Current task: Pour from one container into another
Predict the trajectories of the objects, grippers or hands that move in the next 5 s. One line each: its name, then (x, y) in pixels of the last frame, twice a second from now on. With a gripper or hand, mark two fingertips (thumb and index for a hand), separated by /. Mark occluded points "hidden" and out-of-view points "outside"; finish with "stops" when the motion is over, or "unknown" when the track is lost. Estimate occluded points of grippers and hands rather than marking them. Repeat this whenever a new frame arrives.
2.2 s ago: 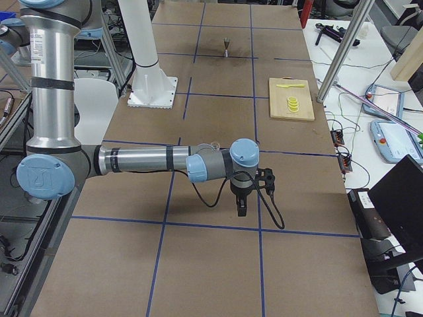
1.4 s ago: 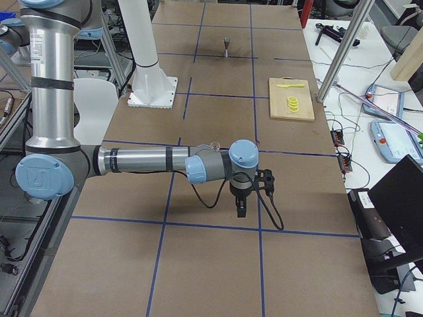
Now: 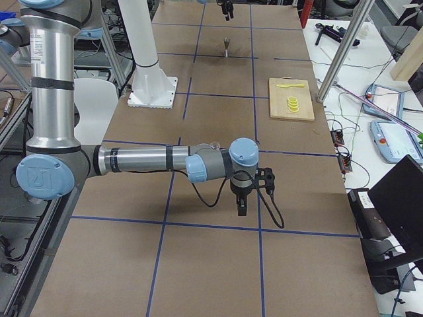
robot's left gripper: (230, 24)/(226, 26) (225, 34)/(223, 38) (222, 36)/(220, 41) (222, 36)/(220, 42) (222, 39)/(221, 45) (223, 42)/(222, 48) (224, 46)/(223, 53) (224, 50)/(224, 57) (227, 48)/(226, 55) stops

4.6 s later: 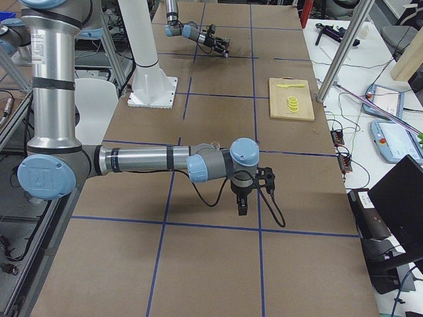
steel jigger: (227, 48) (227, 48) (227, 48) (227, 47) (227, 46) (227, 49) (227, 51) (227, 54) (227, 59) (227, 63) (227, 67)
robot's left gripper: (228, 48)/(227, 55) (228, 49)/(228, 54) (229, 50)/(228, 54) (229, 51)/(229, 53) (230, 50)/(230, 51) (230, 50)/(230, 51) (230, 52)/(230, 54) (230, 58)/(229, 60) (228, 64)/(227, 66) (230, 69)/(228, 71) (230, 75)/(229, 77)
robot's right gripper: (239, 191)/(241, 212) (239, 191)/(241, 212) (239, 190)/(241, 212) (240, 190)/(242, 211) (240, 190)/(242, 211) (241, 186)/(244, 207) (241, 177)/(245, 198) (238, 163)/(242, 183) (233, 142)/(237, 161) (228, 130)/(233, 148) (222, 124)/(227, 142)

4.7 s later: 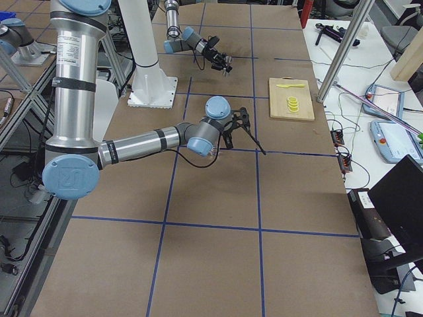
steel jigger: (227, 65) (226, 68) (226, 71) (225, 72) stops
robot's right gripper: (225, 127)/(230, 145) (221, 122)/(226, 140) (219, 122)/(224, 138) (217, 124)/(220, 141) (217, 125)/(218, 140) (216, 128)/(217, 142) (214, 130)/(214, 144) (217, 137)/(216, 150) (217, 140)/(216, 153) (217, 142)/(217, 155) (218, 144)/(217, 156)

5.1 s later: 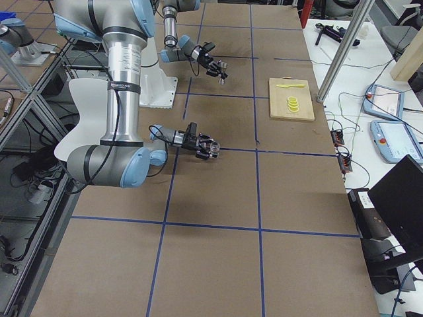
small clear glass cup: (215, 149) (215, 147) (215, 145) (216, 139) (217, 116) (219, 94) (221, 74) (223, 69) (226, 65) (226, 63) (223, 63)
robot's right gripper: (218, 145)/(217, 156) (218, 146)/(218, 156) (219, 147)/(219, 154) (220, 136)/(220, 143) (221, 107)/(222, 113) (221, 81)/(222, 87) (222, 73)/(224, 78) (227, 68)/(229, 72) (229, 64)/(231, 67) (228, 65)/(230, 66) (226, 65)/(228, 66)

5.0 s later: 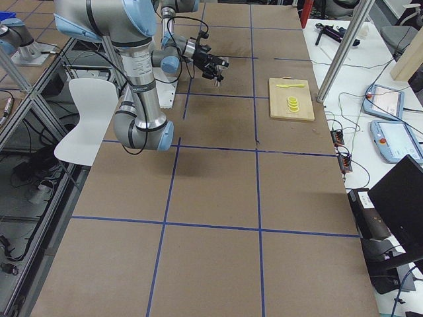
green-handled reacher stick: hidden hidden hidden hidden hidden hidden hidden hidden hidden (36, 195) (43, 187)
hand on the left: outside outside outside outside outside outside outside outside outside (24, 180)/(21, 190) (37, 173)/(35, 185)

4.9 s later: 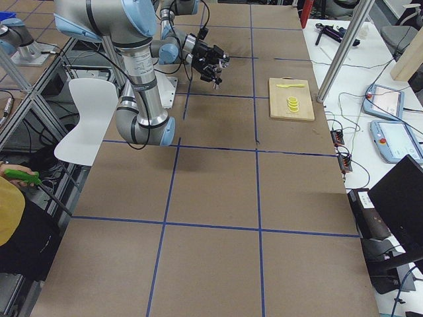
steel jigger: (217, 77) (218, 76) (219, 73) (221, 62) (223, 50) (224, 40) stops
small clear glass cup: (224, 61) (223, 59) (223, 57) (225, 71) (227, 84) (228, 95) stops
green-handled reacher stick: (41, 187) (48, 186) (54, 185) (51, 194) (48, 202) (50, 204) (67, 189) (73, 184) (77, 180) stops
hand on the left: (34, 174)/(32, 184) (44, 172)/(42, 186) (52, 171)/(51, 188) (51, 173)/(47, 188) (50, 175)/(43, 189) (54, 175)/(45, 187) (72, 168)/(66, 179) (77, 167)/(71, 178) (80, 167)/(75, 178) stops
hand on the right: outside outside (43, 171)/(48, 171) (39, 163)/(42, 165) (34, 155)/(37, 158) (37, 147)/(39, 151) (60, 139)/(62, 143) (65, 139)/(67, 144) (68, 140)/(70, 145) (69, 138)/(71, 143) (69, 133)/(70, 139)
robot's left gripper: (220, 84)/(218, 86) (221, 82)/(219, 84) (225, 74)/(223, 76) (227, 65)/(226, 67) (227, 53)/(226, 54) (227, 44)/(226, 46) stops
robot's right gripper: (226, 65)/(229, 61) (225, 61)/(228, 60) (225, 62)/(227, 66) (225, 78)/(227, 83) (230, 90)/(231, 95) (231, 95)/(233, 100) stops

